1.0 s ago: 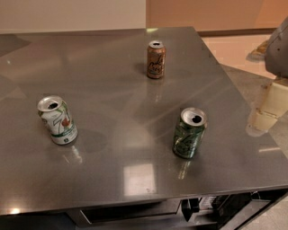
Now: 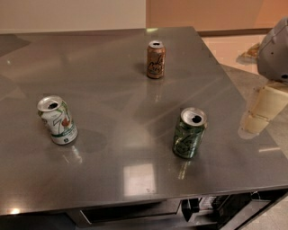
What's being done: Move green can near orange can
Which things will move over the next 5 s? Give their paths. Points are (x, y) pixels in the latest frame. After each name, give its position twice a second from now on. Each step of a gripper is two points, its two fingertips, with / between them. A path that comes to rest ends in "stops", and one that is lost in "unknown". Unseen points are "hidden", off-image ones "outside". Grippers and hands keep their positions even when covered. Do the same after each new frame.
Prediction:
green soda can: (189, 133) (189, 133) (189, 133) (189, 132) (189, 127) (189, 123) (183, 105) (177, 90) (176, 80) (176, 75) (176, 72)
robot gripper: (245, 134)/(238, 60) (223, 144)/(212, 73) (207, 152)/(195, 83) (197, 153)/(185, 91) (190, 143)/(182, 97) (183, 133)/(179, 102) (176, 113)/(174, 88) (170, 94)/(170, 72) (168, 82)/(171, 62) (167, 77)/(171, 59) (167, 73)/(171, 57)

